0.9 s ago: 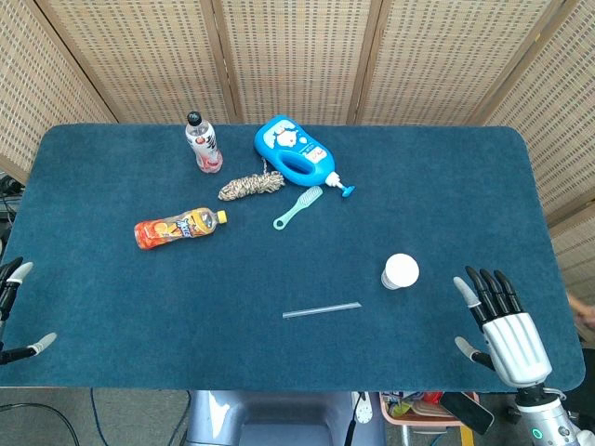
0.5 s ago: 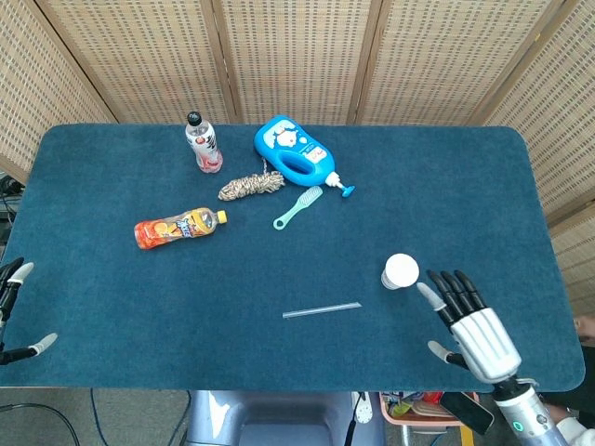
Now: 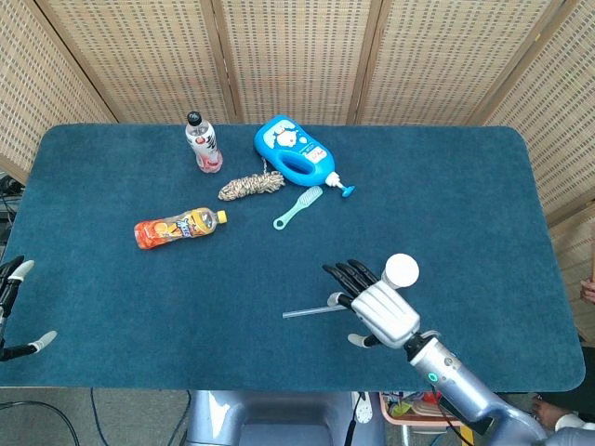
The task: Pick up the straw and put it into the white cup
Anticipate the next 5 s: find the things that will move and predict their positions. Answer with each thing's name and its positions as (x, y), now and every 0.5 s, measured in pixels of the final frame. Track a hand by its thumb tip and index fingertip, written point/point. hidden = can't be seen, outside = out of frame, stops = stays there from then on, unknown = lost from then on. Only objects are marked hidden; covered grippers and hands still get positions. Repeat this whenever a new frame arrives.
clear plastic straw: (322, 310) (322, 310) (322, 310) (322, 310) (321, 310) (315, 303) (312, 273) (341, 253) (374, 247) (383, 252) (384, 264)
right robot hand: (350, 336)/(330, 303) (299, 325)/(292, 307) (300, 320)/(295, 306) (304, 317)/(300, 307) (305, 316)/(303, 309) (299, 309)/(297, 303) (295, 275)/(292, 266) (329, 249)/(326, 241) (366, 242)/(364, 234) (373, 246)/(374, 238) (371, 258)/(378, 243)

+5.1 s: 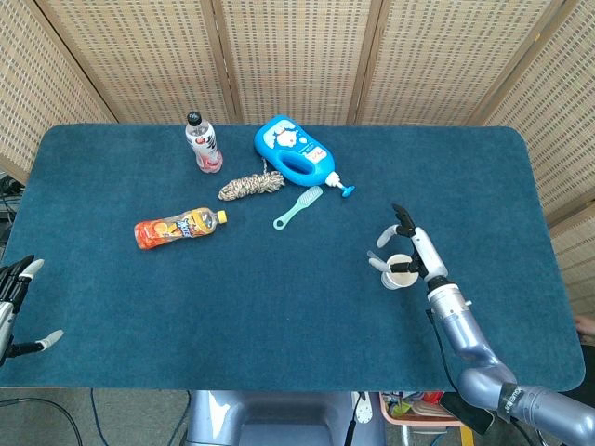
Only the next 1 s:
right robot hand: (370, 260)/(379, 244) (377, 266)/(390, 211) (430, 299)/(431, 234)

